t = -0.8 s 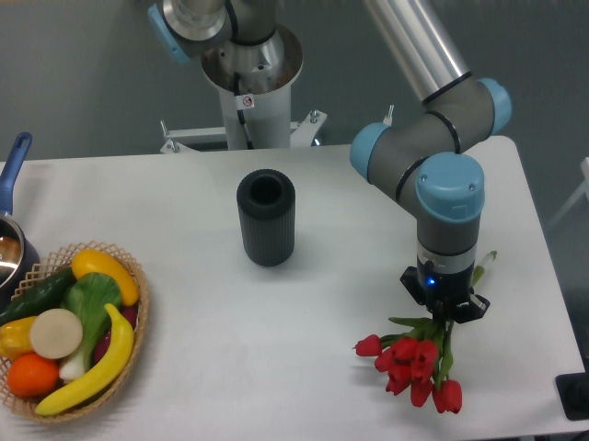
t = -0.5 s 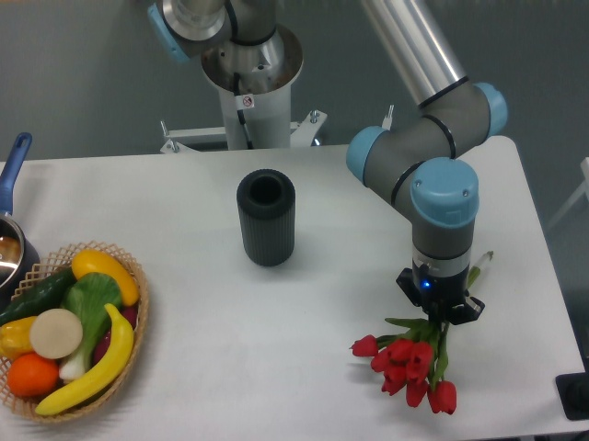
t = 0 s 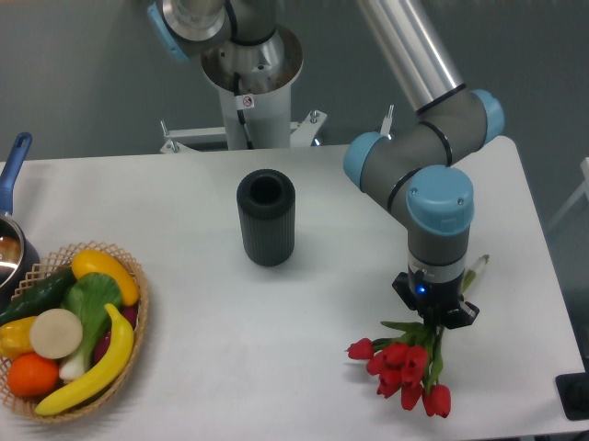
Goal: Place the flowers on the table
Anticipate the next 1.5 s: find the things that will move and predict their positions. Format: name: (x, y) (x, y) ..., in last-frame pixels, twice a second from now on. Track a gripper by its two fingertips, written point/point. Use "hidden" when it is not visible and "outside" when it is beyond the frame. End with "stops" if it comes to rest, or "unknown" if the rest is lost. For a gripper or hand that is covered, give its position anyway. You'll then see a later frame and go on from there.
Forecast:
red tulip bouquet: (412, 354) (386, 360) (382, 366) (382, 366)
gripper: (439, 329)/(432, 325) (415, 342)/(405, 336) (417, 330)/(372, 304) (437, 325)/(389, 302)

